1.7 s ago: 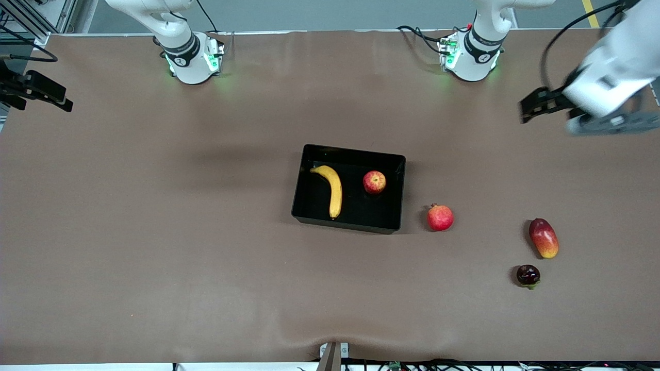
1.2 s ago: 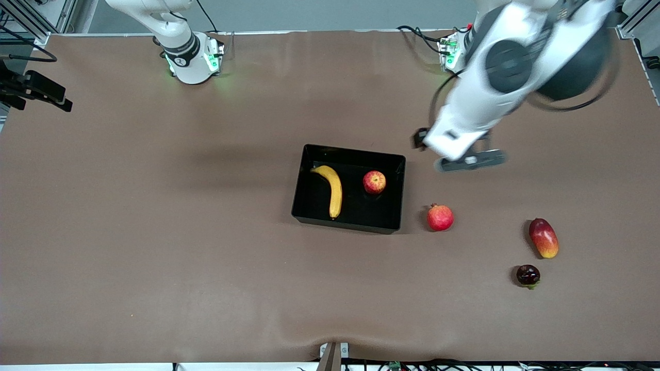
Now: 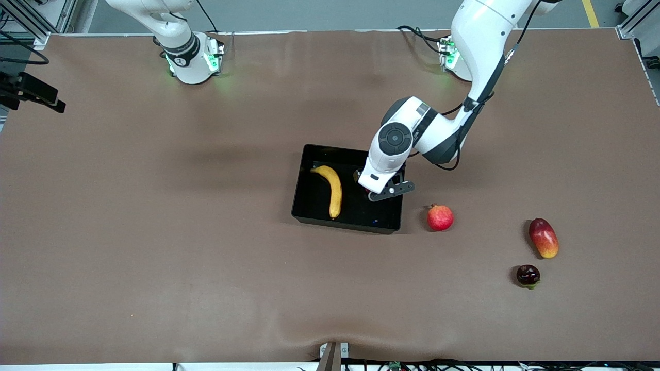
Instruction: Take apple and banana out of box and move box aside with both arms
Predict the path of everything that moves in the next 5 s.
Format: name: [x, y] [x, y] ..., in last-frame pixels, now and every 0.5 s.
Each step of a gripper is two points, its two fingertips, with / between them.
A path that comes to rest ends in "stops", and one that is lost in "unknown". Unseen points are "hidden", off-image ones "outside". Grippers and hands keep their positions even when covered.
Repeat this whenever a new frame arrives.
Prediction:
red apple: hidden hidden [376, 192] [445, 195] [498, 201] [506, 208] [500, 214] stops
robot's left gripper: [363, 180]/[389, 172] [362, 183]/[386, 175] [364, 188]/[384, 181] [425, 194]/[447, 184] [502, 202]/[523, 192] [500, 209]/[518, 201] [491, 216]/[508, 208] [487, 219]/[509, 209] [483, 200]/[512, 192] [402, 177]/[432, 171] [367, 179]/[397, 176]
robot's right gripper: [20, 106]/[63, 109] [19, 107]/[61, 110] [19, 107]/[61, 110] [19, 107]/[61, 110] [19, 107]/[61, 110] [19, 107]/[61, 110] [18, 107]/[61, 110] [17, 107]/[59, 110] [22, 109]/[63, 111] [46, 134]/[84, 133] [98, 180]/[137, 175]

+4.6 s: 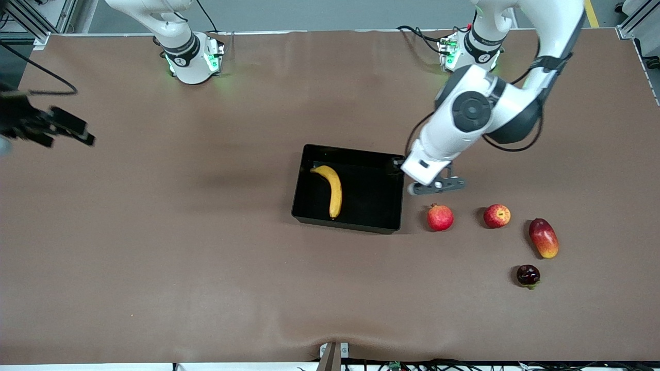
yellow banana: [331, 189] [331, 189] [331, 189] [331, 189] [331, 189] [335, 195] [343, 207] [371, 213] [427, 213] [469, 202] [460, 195]
black rectangular box: [349, 190] [349, 190] [349, 190] [349, 190] [349, 190] [349, 193] [349, 199] stops
robot's left gripper: [395, 175]/[425, 170] [364, 181]/[394, 177] [343, 181]/[371, 176] [325, 190]/[353, 185] [323, 194]/[349, 190] [329, 194]/[343, 191] [329, 200]/[339, 198] [371, 224]/[383, 220] [431, 221]/[443, 217] [475, 208]/[487, 206] [460, 198]/[470, 197]
robot's right gripper: [54, 142]/[92, 141] [108, 184]/[146, 178] [169, 222]/[206, 213] [202, 252]/[237, 242] [220, 260]/[254, 249] [222, 254]/[256, 242] [224, 252]/[257, 241] [240, 243]/[271, 231] [265, 227]/[293, 214] [279, 218]/[305, 205] [285, 213]/[307, 203]

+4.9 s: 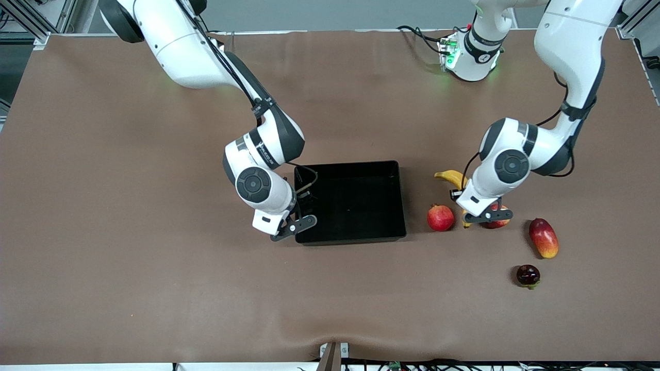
black rectangular box: [350, 203] [352, 202] [352, 193] [337, 210] [253, 213] [168, 215] [139, 216] [125, 218] [126, 223] stops
robot's left gripper: [460, 199]/[471, 198] [460, 199]/[471, 198] [468, 211]/[496, 207] [508, 213]/[542, 204] [561, 202]/[603, 192] [577, 139]/[625, 130] [566, 123]/[610, 118] [559, 120]/[604, 115] [556, 123]/[600, 119] stops
robot's right gripper: [284, 213]/[309, 202] [298, 205]/[305, 203] [302, 204]/[303, 204] [282, 213]/[284, 213] [184, 220]/[185, 220] [110, 219]/[112, 219] [74, 213]/[76, 213] [77, 221]/[78, 221] [79, 223]/[80, 223] [64, 228]/[79, 227] [74, 237]/[102, 233]

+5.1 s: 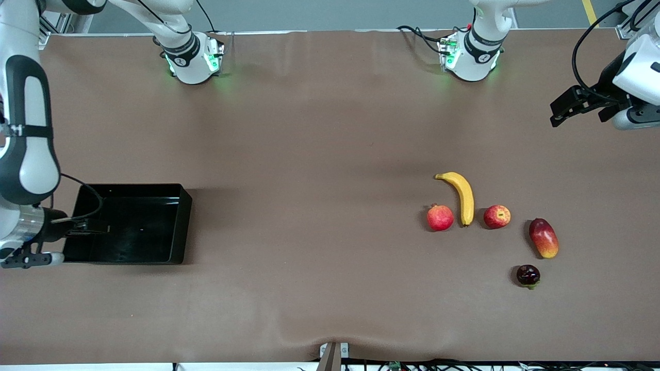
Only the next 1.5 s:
robot's right gripper: [83, 234]/[111, 231] [89, 220]/[121, 217] [96, 199]/[132, 193] [70, 147]/[111, 142]

